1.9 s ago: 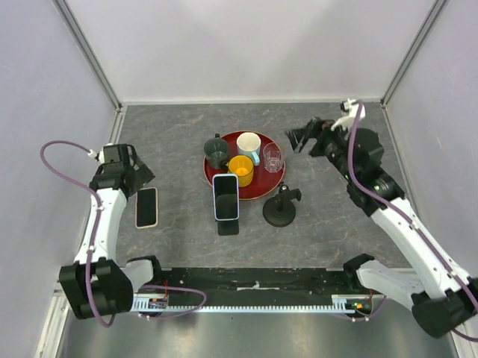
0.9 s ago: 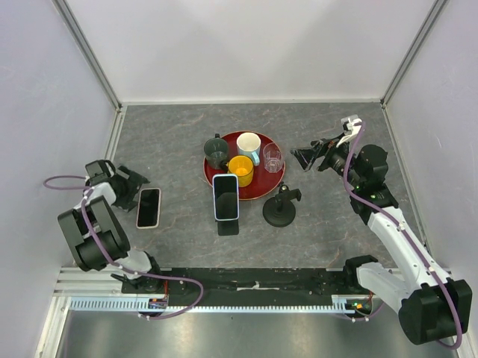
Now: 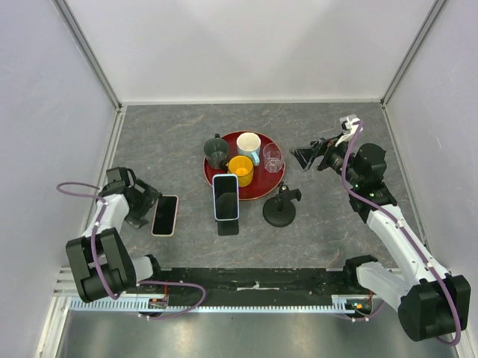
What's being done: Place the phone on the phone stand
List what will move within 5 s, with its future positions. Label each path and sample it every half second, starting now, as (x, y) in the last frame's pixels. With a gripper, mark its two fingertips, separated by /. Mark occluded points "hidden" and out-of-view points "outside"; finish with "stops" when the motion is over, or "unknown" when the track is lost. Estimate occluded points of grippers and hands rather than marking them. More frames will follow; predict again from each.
black phone with cream case: (165, 216) (172, 216) (175, 215) (176, 215) (176, 215) (176, 215) (176, 214) (171, 206) (164, 160) (199, 130) (236, 145)
robot's left gripper: (148, 220)/(161, 200) (160, 227)/(171, 206) (168, 223)/(183, 206) (169, 222)/(188, 208) (168, 220)/(188, 209) (167, 221)/(186, 210) (171, 218)/(185, 211) (164, 214)/(180, 205) (155, 177)/(171, 166) (200, 134)/(217, 135) (248, 150)/(266, 162)
robot's right gripper: (292, 149)/(310, 143) (292, 149)/(311, 143) (291, 149)/(309, 143) (292, 148)/(310, 142) (291, 149)/(309, 144) (292, 149)/(310, 144) (293, 149)/(311, 144) (293, 149)/(311, 144) (295, 147)/(313, 144) (288, 150)/(304, 146) (281, 153)/(294, 142)

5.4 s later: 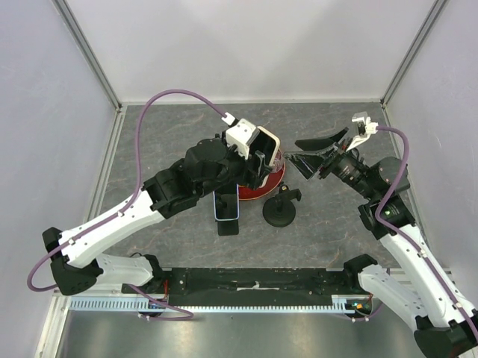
black phone with cream case: (262, 155) (272, 161) (276, 165) (275, 182) (275, 198) (282, 205) (288, 206) (288, 206) (275, 220) (269, 227) (268, 229)
robot's left gripper: (252, 154)/(270, 167) (261, 160)/(280, 174) (262, 159)/(281, 172) (234, 166)/(252, 185) (251, 183)/(265, 204) (242, 199)/(254, 216) (263, 211)/(272, 228) (274, 219)/(274, 221) (262, 228)/(263, 230) (253, 233)/(254, 235) (254, 234)/(255, 236)
robot's right gripper: (286, 152)/(296, 141) (271, 157)/(277, 152) (275, 156)/(276, 155) (275, 177)/(276, 175) (272, 197)/(273, 195) (287, 198)/(288, 197) (289, 198)/(290, 197) (290, 199)/(290, 198) (280, 204)/(284, 193) (279, 227)/(281, 217) (276, 227)/(276, 221)

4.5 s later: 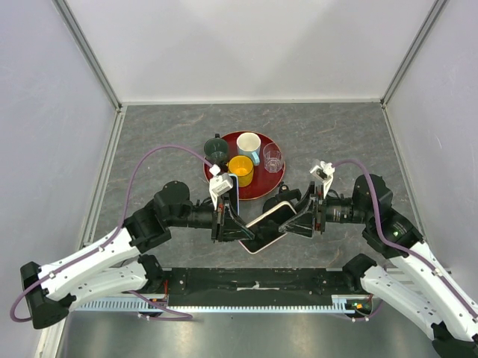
black phone with cream case: (269, 227) (268, 229) (278, 223) (332, 204) (372, 192) (356, 197) (332, 206) (325, 213) (315, 215) (296, 208) (283, 207)
black round-base phone stand: (281, 207) (281, 207) (281, 207) (281, 207) (281, 207) (284, 209) (290, 214) (291, 218) stops
robot's left gripper: (254, 233)/(254, 235) (254, 234)/(255, 236) (256, 226)/(257, 234) (256, 201)/(264, 207) (273, 198)/(280, 201) (277, 197)/(281, 198) (282, 198)/(282, 198) (283, 199)/(284, 200) (271, 190)/(279, 202) (243, 187)/(252, 198) (245, 196)/(253, 207)
robot's right gripper: (279, 227)/(280, 218) (276, 228)/(276, 222) (281, 225)/(281, 223) (361, 193)/(363, 193) (378, 195)/(380, 195) (360, 198)/(362, 197) (331, 209)/(333, 208) (331, 212)/(333, 211) (326, 214)/(328, 213) (301, 209)/(302, 207) (284, 205)/(285, 203)

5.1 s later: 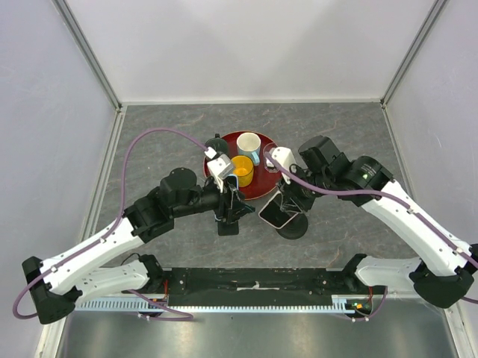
black phone with cream case: (280, 208) (333, 174) (346, 183) (349, 189) (347, 190) (343, 193) (340, 194) (336, 196) (332, 198) (316, 206) (293, 219)
robot's left gripper: (247, 197)/(255, 207) (263, 189)/(271, 198) (273, 199)/(279, 207) (276, 197)/(281, 204) (277, 195)/(283, 202) (278, 197)/(283, 204) (279, 194)/(285, 201) (281, 194)/(285, 199) (284, 197)/(286, 199) (285, 199)/(286, 200) (287, 202)/(287, 204)
robot's right gripper: (282, 207)/(283, 205) (339, 172)/(341, 171) (352, 182)/(355, 180) (355, 187)/(357, 186) (351, 189)/(354, 188) (348, 191)/(350, 190) (346, 192)/(348, 191) (343, 194)/(345, 193) (339, 196)/(341, 195) (323, 206)/(325, 204) (299, 223)/(299, 221)

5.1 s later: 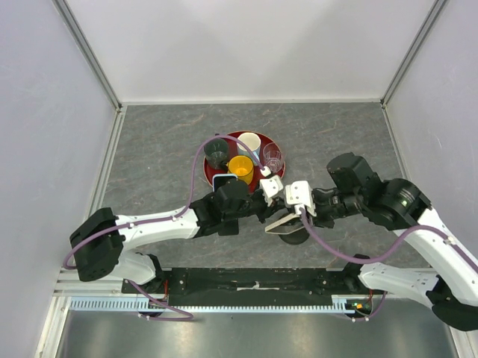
black phone with cream case: (287, 222) (275, 216) (276, 212) (272, 210) (272, 207) (271, 204) (272, 207) (274, 209) (279, 204) (283, 200) (284, 199)
black round-base phone stand: (294, 223) (292, 222) (290, 221) (289, 220) (283, 218) (277, 216) (275, 217) (275, 216) (282, 213) (286, 212) (287, 212)
robot's left gripper: (286, 203)/(287, 204) (283, 202)/(284, 203) (280, 202)/(281, 203) (277, 201)/(278, 202) (267, 193)/(268, 194) (259, 191)/(259, 191) (261, 195)/(261, 195) (264, 196)/(264, 197) (260, 203)/(260, 203) (267, 220)/(267, 220) (266, 208)/(266, 208)
robot's right gripper: (293, 222)/(293, 219) (278, 214)/(277, 212) (282, 213)/(281, 211) (280, 212)/(279, 209) (280, 204)/(280, 202) (271, 199)/(272, 197) (274, 205)/(276, 203) (278, 206)/(280, 205) (277, 207)/(280, 206) (285, 199)/(288, 198) (286, 207)/(296, 203)

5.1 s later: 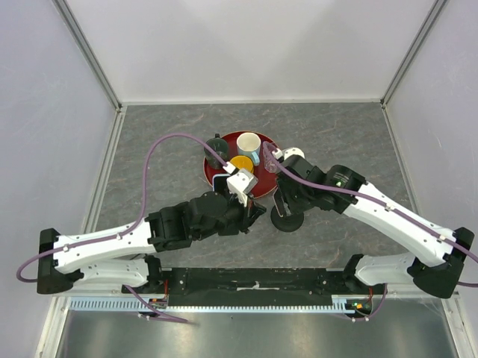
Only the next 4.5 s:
black phone with cream case: (284, 199) (288, 201) (292, 201) (291, 199) (295, 201) (295, 201) (296, 201) (296, 201) stops
robot's left gripper: (265, 208)/(265, 208) (268, 197)/(270, 199) (275, 196)/(284, 207) (276, 196)/(282, 207) (275, 188)/(282, 200) (286, 194)/(289, 204) (286, 195)/(288, 201) (287, 197)/(287, 200) (282, 194)/(285, 203) (276, 193)/(281, 204)
robot's right gripper: (287, 206)/(297, 202) (299, 203)/(308, 200) (302, 196)/(313, 192) (302, 196)/(307, 193) (307, 195)/(317, 191) (307, 194)/(317, 189) (306, 194)/(317, 189) (301, 193)/(315, 188) (298, 185)/(325, 182) (296, 191)/(322, 190)

